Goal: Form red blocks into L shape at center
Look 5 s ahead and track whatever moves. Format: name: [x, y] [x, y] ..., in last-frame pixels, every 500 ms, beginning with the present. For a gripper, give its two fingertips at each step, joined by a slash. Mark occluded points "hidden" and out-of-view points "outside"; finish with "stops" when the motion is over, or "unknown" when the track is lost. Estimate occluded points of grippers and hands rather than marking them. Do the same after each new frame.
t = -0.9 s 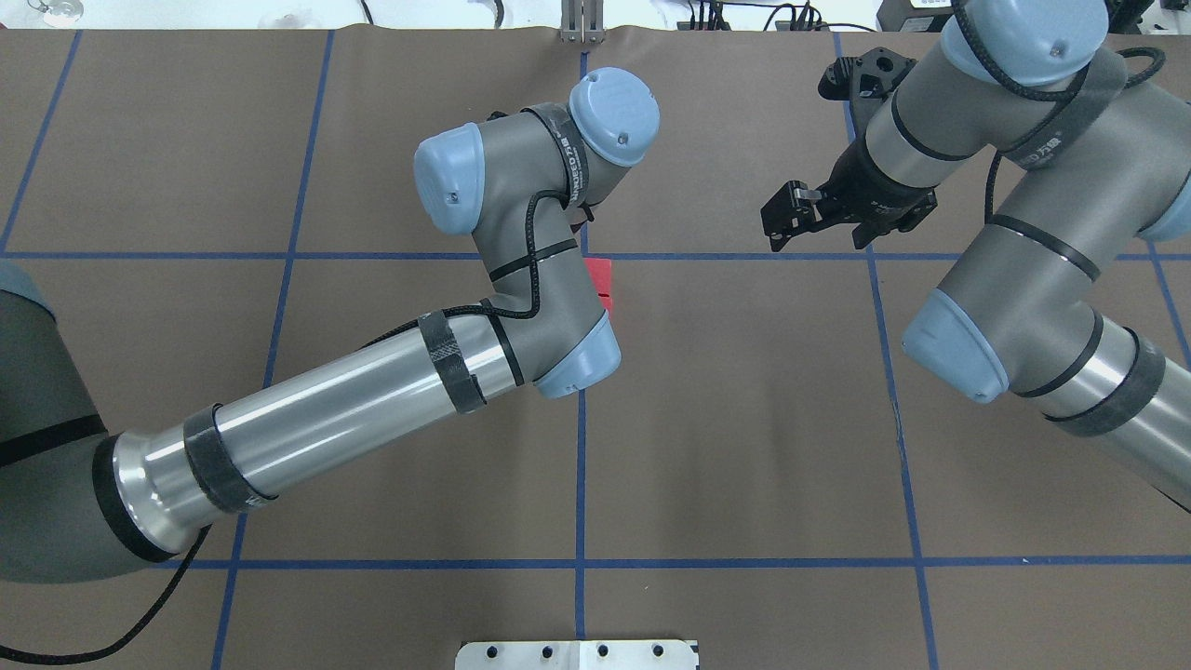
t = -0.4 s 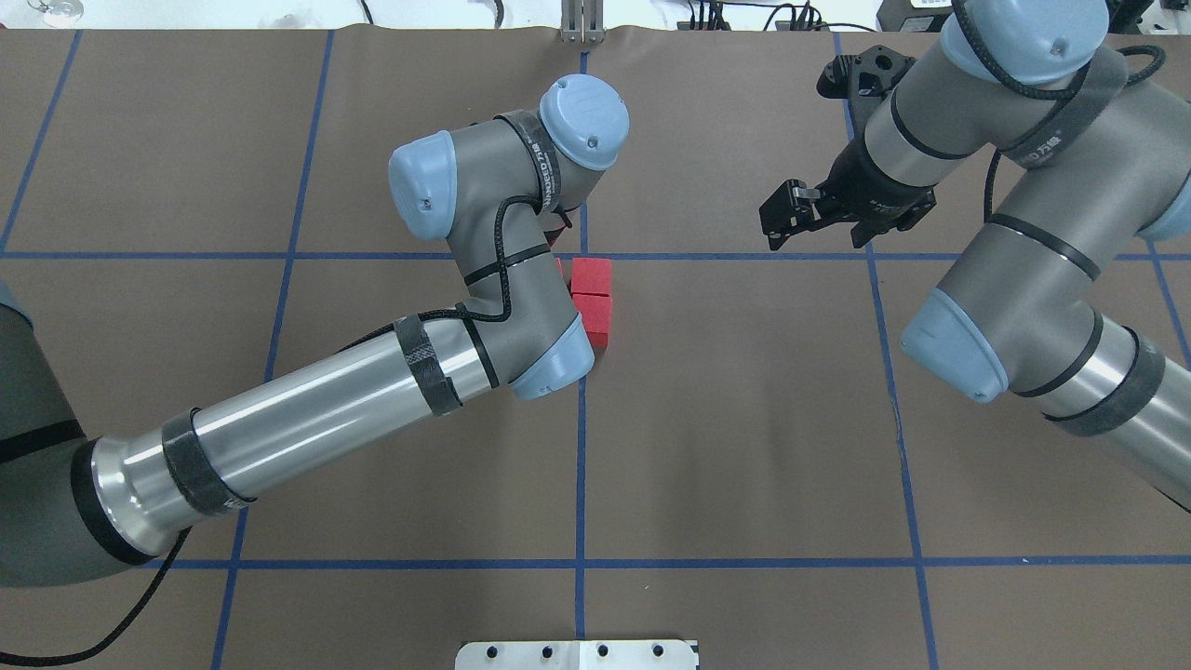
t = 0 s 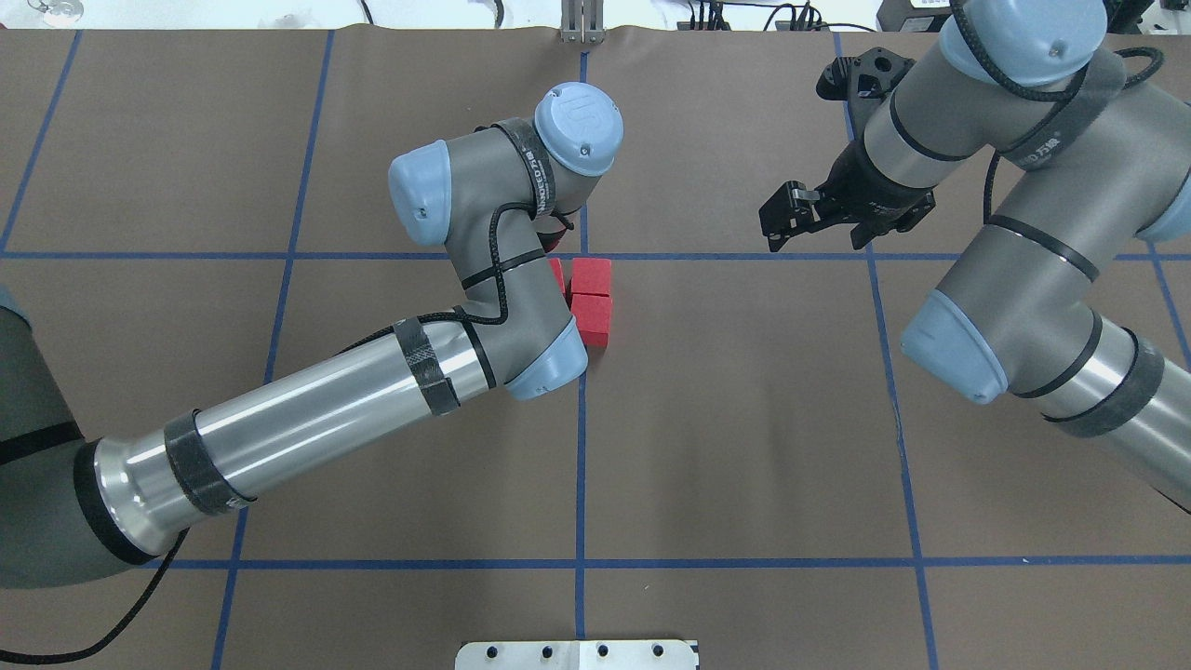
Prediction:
robot's left gripper: [507, 269]/[507, 269] [514, 266]/[514, 266] [523, 263]/[523, 263] [524, 260]/[524, 260] [484, 224]/[484, 224] [373, 202]/[373, 202] [201, 212]/[251, 199] outside/[53, 195] outside outside outside
robot's right gripper: [774, 244]/[849, 241] [774, 245]/[850, 242] [775, 246]/[851, 243] [775, 244]/[851, 242] [780, 236]/[856, 234] [829, 211]/[905, 206] [948, 193]/[1022, 178] [1109, 196]/[1182, 176] outside outside outside

